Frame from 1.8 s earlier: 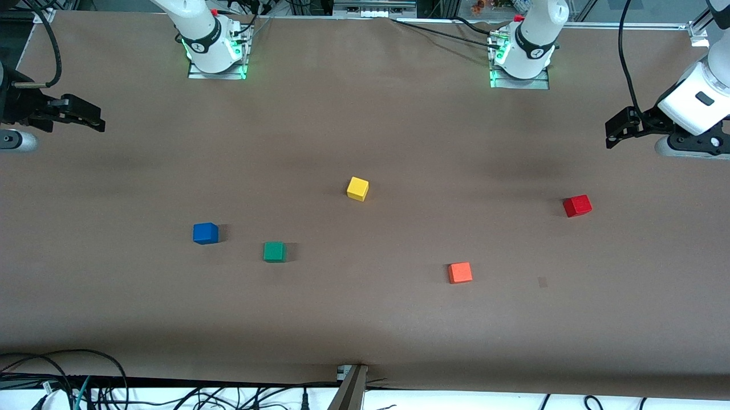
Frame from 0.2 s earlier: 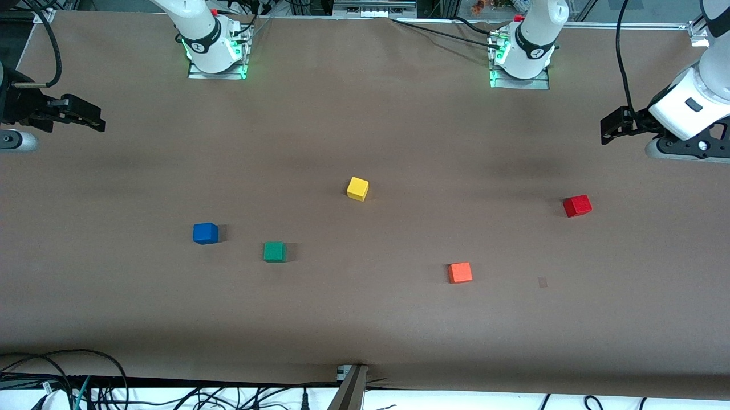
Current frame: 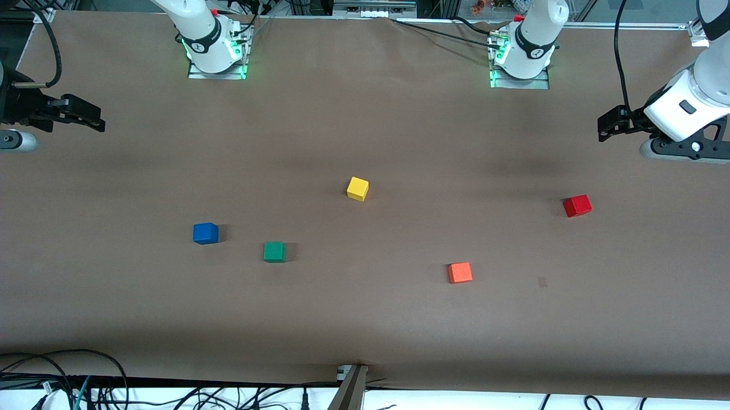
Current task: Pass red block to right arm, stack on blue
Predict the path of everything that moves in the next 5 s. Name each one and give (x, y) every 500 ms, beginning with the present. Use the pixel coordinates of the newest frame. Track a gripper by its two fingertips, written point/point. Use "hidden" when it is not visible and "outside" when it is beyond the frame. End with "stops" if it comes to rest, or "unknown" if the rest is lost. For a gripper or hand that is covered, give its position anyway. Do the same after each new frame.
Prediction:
red block: (577, 206) (577, 206) (577, 206) (577, 206) (577, 206) (577, 206) (577, 206) (581, 212) (591, 229) (569, 234) (523, 218)
robot's left gripper: (601, 137)/(648, 140) (605, 139)/(650, 138) (608, 145)/(650, 140) (597, 193)/(631, 186) (570, 208)/(600, 203) (563, 207)/(592, 205) (561, 203)/(589, 199) (568, 208)/(585, 207) (584, 225)/(603, 227) (565, 231)/(582, 241) (518, 205)/(526, 220)
robot's right gripper: (54, 128)/(101, 128) (54, 128)/(102, 128) (55, 128)/(102, 128) (54, 128)/(102, 128) (54, 128)/(101, 128) (54, 128)/(101, 128) (54, 128)/(101, 128) (54, 128)/(101, 128) (62, 134)/(108, 134) (75, 143)/(119, 142) (107, 151)/(146, 148)

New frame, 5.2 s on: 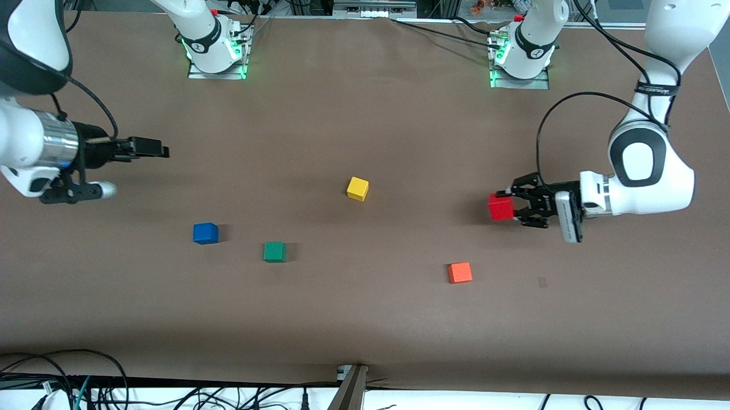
red block: (501, 207) (449, 193) (407, 194) (366, 196) (344, 195) (334, 191) (335, 192) (335, 194) (319, 200) (262, 221) (223, 229)
robot's left gripper: (498, 196)/(503, 213) (445, 181)/(444, 202) (409, 194)/(408, 217) (354, 186)/(355, 209) (340, 184)/(342, 207) (329, 180)/(332, 202) (331, 182)/(334, 205) (331, 181)/(335, 207) (343, 179)/(349, 217) (384, 175)/(384, 213) (424, 162)/(426, 196)
robot's right gripper: (130, 157)/(165, 153) (205, 166)/(225, 160) (262, 183)/(268, 176) (303, 191)/(306, 186) (317, 194)/(322, 190) (325, 194)/(332, 191) (332, 193)/(339, 191) (335, 193)/(340, 192) (325, 196)/(332, 195) (249, 226)/(265, 221) (201, 237)/(221, 231)

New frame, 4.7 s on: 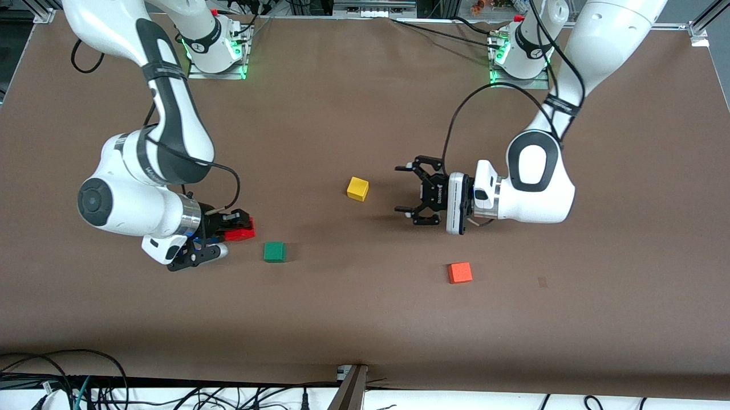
red block: (240, 229) (216, 229) (197, 229) stops
robot's left gripper: (396, 170)/(396, 207) (435, 158)/(438, 193) (490, 162)/(505, 191) (531, 168)/(564, 185) (590, 139)/(637, 143) (586, 134)/(632, 137) (596, 134)/(642, 134) (602, 135)/(647, 134) (600, 135)/(646, 134) (598, 135)/(643, 134) (601, 141)/(647, 139)
robot's right gripper: (230, 232)/(249, 226) (194, 236)/(214, 231) (182, 229)/(202, 225) (186, 231)/(205, 227) (187, 231)/(206, 227) (188, 231)/(207, 227) (188, 232)/(207, 228) (177, 235)/(210, 229) (152, 217)/(188, 210) (118, 184)/(158, 178) (76, 152)/(121, 147)

